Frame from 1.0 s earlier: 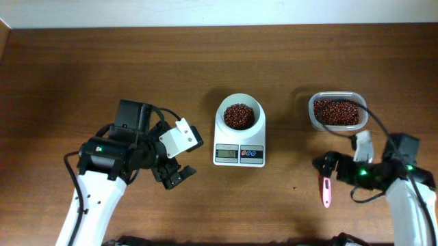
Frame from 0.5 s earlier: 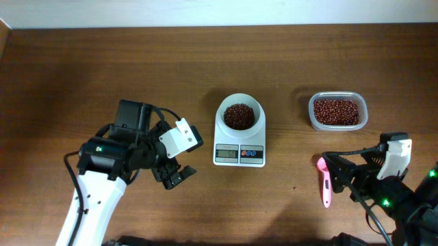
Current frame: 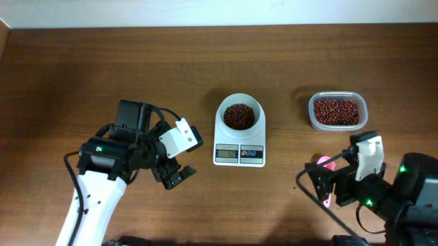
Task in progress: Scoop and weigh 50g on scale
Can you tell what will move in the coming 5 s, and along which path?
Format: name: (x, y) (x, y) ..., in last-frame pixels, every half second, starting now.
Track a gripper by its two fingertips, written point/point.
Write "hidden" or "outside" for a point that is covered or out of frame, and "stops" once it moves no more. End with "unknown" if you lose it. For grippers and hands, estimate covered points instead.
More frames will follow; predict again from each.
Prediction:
robot's left gripper: (178, 139)/(195, 172) (178, 139)/(195, 172) (178, 139)/(195, 172) (178, 139)/(195, 172) (178, 139)/(195, 172) (178, 139)/(195, 172) (178, 139)/(195, 172) (178, 139)/(195, 172) (178, 139)/(195, 172) (180, 128)/(196, 162) (174, 84)/(198, 116)
robot's right gripper: (309, 164)/(343, 152) (305, 167)/(340, 150) (304, 157)/(343, 138) (316, 148)/(356, 138) (328, 147)/(366, 148) (330, 147)/(367, 150) (319, 148)/(356, 147) (322, 148)/(359, 147) stops

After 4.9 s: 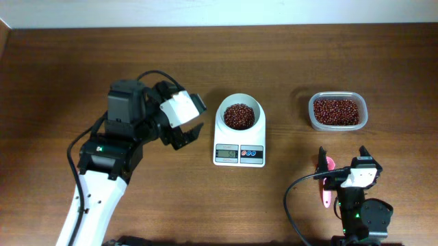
robot's left gripper: (182, 90)/(201, 124) (121, 90)/(160, 111) (117, 131)/(162, 157) (116, 149)/(160, 163) (104, 161)/(148, 163) (105, 154)/(146, 153) (114, 150)/(151, 149) (118, 150)/(155, 150) stops

